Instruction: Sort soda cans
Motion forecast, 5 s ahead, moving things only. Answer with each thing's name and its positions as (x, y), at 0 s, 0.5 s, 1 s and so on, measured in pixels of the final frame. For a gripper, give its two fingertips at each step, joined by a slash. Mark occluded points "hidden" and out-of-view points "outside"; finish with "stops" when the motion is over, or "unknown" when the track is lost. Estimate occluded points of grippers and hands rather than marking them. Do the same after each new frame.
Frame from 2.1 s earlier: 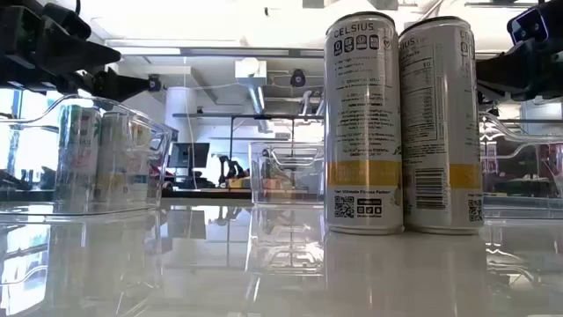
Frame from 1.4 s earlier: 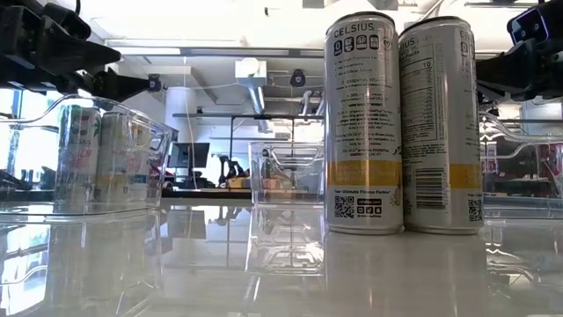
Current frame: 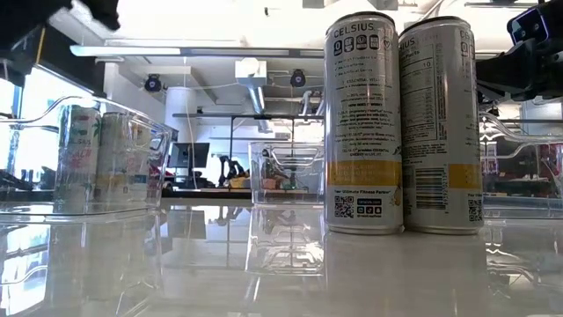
clear plastic bin: (83, 160) (81, 147) (81, 151) (81, 151) (81, 151) (82, 151) (89, 156) (95, 161) stops
robot's left gripper: outside outside outside (240, 15)/outside (208, 121)/(170, 116) (189, 154)/(172, 153) (175, 157)/(175, 157) (185, 159)/(184, 159) (186, 160)/(179, 159) (190, 126)/(177, 124) (168, 96)/(177, 95)

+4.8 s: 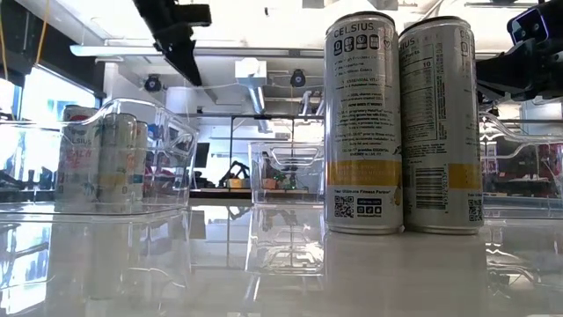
white can with blue band: (133, 162) (133, 162) (133, 162) (131, 161) (194, 95) (259, 95) (279, 132) (295, 147) (307, 157) (310, 158) (311, 158)
robot's left gripper: (196, 86)/(199, 87) (143, 117)/(158, 116) (130, 129)/(144, 128) (134, 138)/(142, 137) (187, 78)/(196, 74) (265, 70)/(270, 62) (274, 122)/(279, 115) (294, 127)/(299, 120) (302, 134)/(307, 128) (314, 130)/(320, 123) (321, 125)/(328, 120)

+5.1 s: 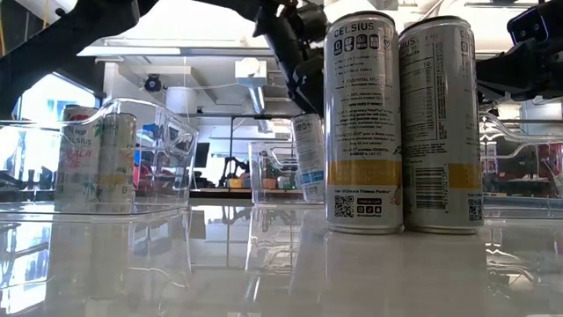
white can with blue band: hidden hidden hidden hidden hidden hidden hidden hidden hidden (171, 144) (198, 160)
robot's left gripper: (319, 119)/(325, 116) (298, 87)/(304, 83) (221, 76)/(231, 72) (151, 91)/(168, 91) (113, 111)/(132, 115) (111, 115)/(132, 122) (91, 125)/(103, 134) (92, 126)/(102, 134) (114, 118)/(122, 123) (170, 115)/(177, 116) (205, 132)/(207, 135)

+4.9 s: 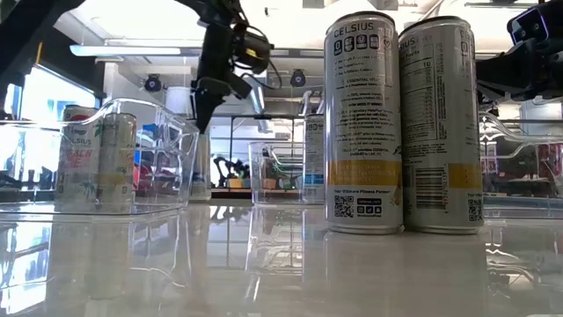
white can with blue band: (196, 159) (203, 160) (195, 160) (197, 161) (198, 161) (202, 162) (204, 162) (233, 111) (268, 112) (276, 149) (283, 158)
robot's left gripper: (199, 133)/(202, 135) (208, 132)/(213, 135) (201, 111)/(202, 112) (183, 113)/(163, 112) (197, 129)/(175, 129) (208, 132)/(188, 132) (208, 132)/(199, 133) (231, 86)/(225, 87) (265, 83)/(261, 81) (275, 125)/(266, 124) (286, 125)/(278, 125)

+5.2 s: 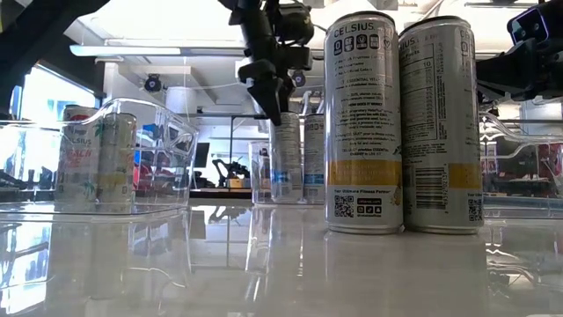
robot's left gripper: (286, 126)/(277, 125) (285, 126)/(278, 126) (288, 125)/(282, 124) (272, 116)/(264, 115) (257, 102)/(257, 94) (240, 69)/(250, 56) (222, 67)/(228, 56) (218, 38)/(219, 21) (221, 36)/(222, 20) (222, 44)/(225, 29) (222, 48)/(226, 32)
robot's right gripper: (455, 75)/(455, 75) (455, 75)/(455, 75) (455, 75)/(455, 75) (455, 75)/(455, 75) (455, 76)/(455, 76) (455, 76)/(455, 76) (455, 75)/(455, 75) (455, 76)/(455, 76) (451, 52)/(451, 52) outside outside

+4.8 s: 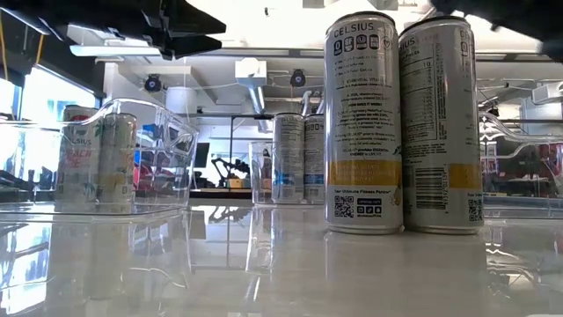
white can with yellow band: (362, 124) (362, 124) (362, 124) (363, 124) (341, 102) (314, 42) (420, 31) hidden hidden hidden hidden
robot's left gripper: (223, 45)/(226, 30) (222, 49)/(225, 32) (222, 49)/(225, 33) (220, 57)/(223, 40) stops
robot's right gripper: outside outside/(336, 6) outside/(305, 8) (380, 28)/(319, 65) (368, 53)/(327, 74) outside outside/(412, 3) (428, 62)/(424, 75) (410, 110)/(404, 115) (403, 113)/(396, 118) (406, 94)/(402, 101)

